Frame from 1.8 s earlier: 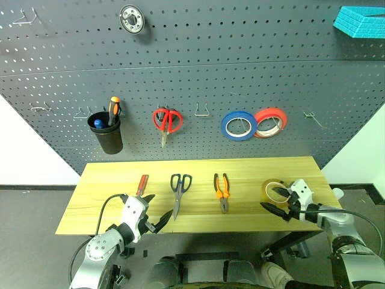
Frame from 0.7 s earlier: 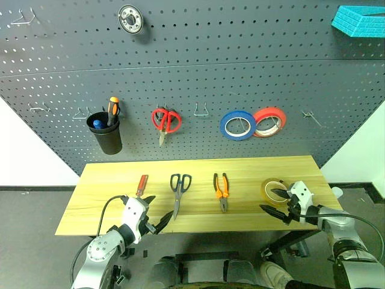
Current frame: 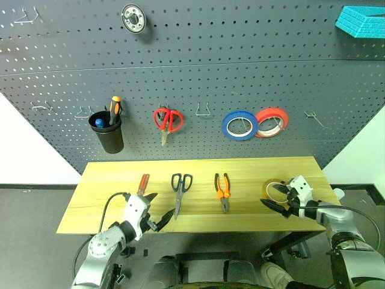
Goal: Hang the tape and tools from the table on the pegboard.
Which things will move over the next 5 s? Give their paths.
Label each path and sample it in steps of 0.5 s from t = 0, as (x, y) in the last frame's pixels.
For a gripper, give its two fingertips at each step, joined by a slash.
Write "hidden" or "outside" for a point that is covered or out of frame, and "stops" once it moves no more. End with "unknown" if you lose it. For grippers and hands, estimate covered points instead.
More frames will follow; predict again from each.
yellow tape roll: (277, 192) (270, 189) (268, 187) (268, 187) (267, 187) (267, 187) (266, 186) (265, 186) (270, 182) (289, 155) (302, 122)
orange and black pliers: (223, 192) (218, 191) (216, 190) (216, 190) (216, 190) (215, 190) (214, 190) (214, 190) (214, 190) (213, 189) (211, 189)
blue-handled scissors: (180, 192) (175, 193) (173, 193) (173, 193) (173, 193) (173, 193) (172, 193) (171, 193) stops
left gripper: (158, 193)/(175, 208) (183, 186)/(197, 205) (193, 183)/(205, 205) (193, 185)/(206, 206) (193, 184)/(205, 205) (192, 182)/(204, 203) (191, 182)/(203, 203) (190, 181)/(202, 203) (190, 178)/(203, 199) (208, 165)/(221, 188) (222, 156)/(236, 180)
right gripper: (260, 199)/(272, 185) (256, 196)/(267, 180) (254, 194)/(263, 177) (253, 193)/(260, 176) (254, 195)/(259, 177) (258, 200)/(261, 182) (259, 204)/(262, 187) (260, 202)/(262, 192) (267, 197)/(268, 191) (282, 168)/(284, 166) (293, 134)/(296, 137)

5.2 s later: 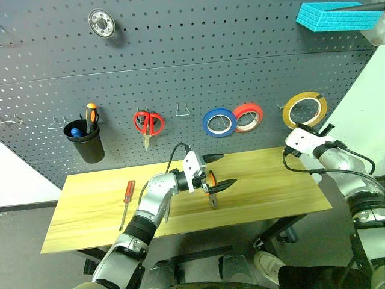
yellow tape roll: (305, 111) (285, 121) (278, 115) (274, 115) (266, 113) (257, 111) (254, 110) (250, 110) (251, 110) (254, 110) (257, 109)
orange and black pliers: (210, 189) (210, 189) (209, 188) (206, 188) (201, 187) (196, 185) stops
blue-handled scissors: (167, 194) (167, 194) (167, 194) (165, 194) (160, 195) (155, 197) stops
left gripper: (224, 155)/(238, 179) (218, 157)/(232, 180) (198, 158)/(212, 179) (166, 171)/(178, 189) (144, 181)/(155, 198) (138, 187)/(149, 205) (138, 189)/(149, 208) (138, 192)/(149, 210) (136, 199)/(147, 220) (135, 205)/(147, 226) (135, 208)/(148, 229)
right gripper: (295, 123)/(298, 127) (282, 126)/(285, 129) (251, 174)/(258, 152) (215, 187)/(223, 167) (194, 189)/(200, 170) (191, 190)/(196, 171) (190, 191)/(195, 174) (189, 192)/(194, 177) (186, 189)/(191, 174) (186, 188)/(192, 174) (187, 191)/(195, 177)

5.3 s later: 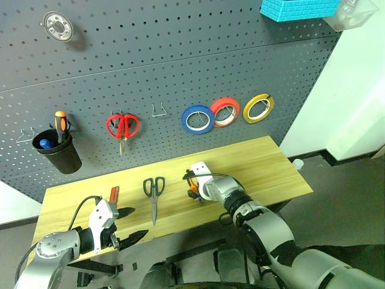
yellow tape roll: (259, 108) (265, 109) (268, 108) (269, 109) (267, 109) (266, 109) (268, 108) (266, 108) (267, 106) (268, 104) (271, 105)
left gripper: (135, 209)/(149, 230) (135, 210)/(149, 231) (135, 209)/(149, 230) (134, 203)/(149, 222) (135, 197)/(151, 215) (134, 199)/(149, 217) (132, 208)/(147, 228) (133, 206)/(148, 226) (133, 211)/(149, 232) stops
right gripper: (188, 193)/(197, 179) (190, 190)/(199, 181) (193, 188)/(200, 182) (189, 190)/(198, 179) (187, 188)/(198, 176) (183, 186)/(195, 173) (186, 190)/(199, 178) (186, 191)/(200, 180) (187, 191)/(200, 180) (188, 190)/(201, 181) (191, 188)/(200, 181)

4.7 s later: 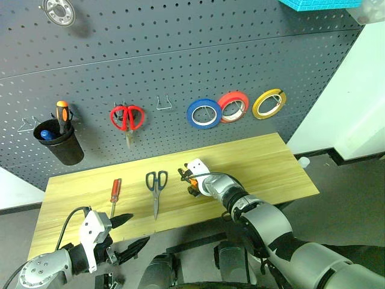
yellow tape roll: (269, 104) (273, 105) (271, 106) (271, 108) (273, 110) (275, 111) (277, 111) (279, 111) (283, 105) (284, 105) (290, 97)
orange and black pliers: (194, 179) (195, 179) (192, 172) (183, 157) (164, 119) (152, 67) (160, 57) (167, 48) (176, 50) (177, 54) (180, 61)
blue-handled scissors: (156, 190) (158, 189) (158, 190) (158, 191) (160, 190) (160, 190) (161, 189) (162, 189) (162, 185) (162, 185) (162, 179)
left gripper: (134, 214)/(150, 236) (134, 211)/(150, 233) (134, 203)/(150, 223) (133, 188)/(151, 205) (118, 168)/(141, 180) (103, 150)/(131, 160) (106, 152)/(135, 162) (108, 153)/(139, 165) (109, 152)/(142, 164) (110, 152)/(143, 163) (113, 149)/(146, 160)
right gripper: (188, 190)/(201, 181) (192, 187)/(200, 181) (193, 180)/(200, 175) (183, 165)/(192, 157) (164, 134)/(176, 119) (149, 86)/(165, 74) (154, 76)/(172, 65) (160, 65)/(179, 57) (166, 66)/(186, 58) (168, 70)/(188, 62) (171, 76)/(191, 68)

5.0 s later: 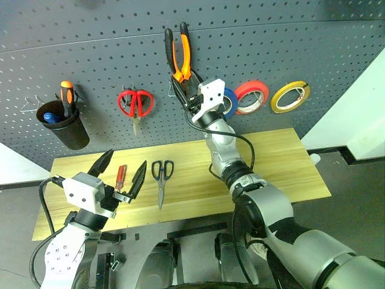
yellow tape roll: (290, 97) (291, 96) (294, 96) (298, 96) (297, 96) (292, 102) (286, 109) (289, 115) (280, 114) (273, 112) (267, 111)
orange and black pliers: (180, 61) (178, 55) (174, 59) (170, 51) (174, 52) (177, 70) (181, 90) (187, 95) (179, 97) (172, 98) (167, 99)
blue-handled scissors: (162, 179) (161, 179) (162, 178) (164, 177) (164, 177) (164, 181) (165, 186) (168, 188) (164, 189) (161, 190) (158, 192)
left gripper: (113, 149)/(146, 160) (103, 143)/(138, 152) (96, 142)/(133, 150) (96, 140)/(134, 149) (96, 139)/(134, 148) (95, 140)/(132, 149) (94, 143)/(131, 151) (114, 170)/(149, 170) (141, 181)/(170, 182) (146, 189)/(172, 190) (146, 194)/(169, 195)
right gripper: (171, 76)/(191, 68) (169, 70)/(189, 62) (166, 74)/(186, 66) (163, 67)/(182, 58) (167, 67)/(186, 58) (168, 76)/(192, 59) (169, 85)/(199, 60) (191, 161)/(203, 136) (208, 176)/(216, 153) (220, 192)/(225, 168) (226, 200)/(228, 176)

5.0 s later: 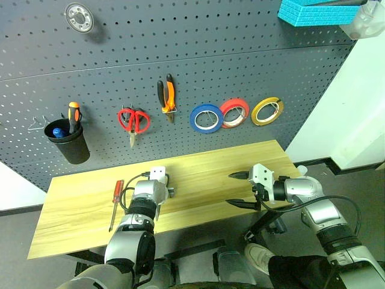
yellow tape roll: (267, 111) (267, 112) (268, 112) (275, 114) (276, 115) (276, 115) (274, 114) (270, 114) (273, 114) (266, 113) (265, 113)
orange and black pliers: (167, 99) (167, 99) (169, 99) (175, 99) (176, 99) (176, 99) (174, 99) (171, 100) (174, 100) (167, 101) (167, 101)
blue-handled scissors: (158, 192) (157, 191) (149, 181) (123, 155) (112, 122) (126, 122) (131, 124) (141, 129) (132, 127) (122, 129) (133, 126)
left gripper: (146, 194)/(169, 195) (155, 197)/(160, 197) (148, 189)/(153, 189) (122, 166)/(128, 165) (114, 133)/(121, 133) (125, 132)/(132, 133) (123, 135)/(135, 136) (100, 142)/(135, 144) (96, 179)/(128, 183) (98, 190)/(125, 193) (98, 196)/(123, 200)
right gripper: (226, 200)/(228, 176) (226, 199)/(228, 174) (223, 189)/(226, 163) (208, 155)/(215, 126) (207, 155)/(214, 126) (207, 157)/(214, 126) (207, 158)/(214, 127) (208, 160)/(215, 129) (221, 198)/(221, 173) (222, 207)/(222, 179) (225, 210)/(225, 182)

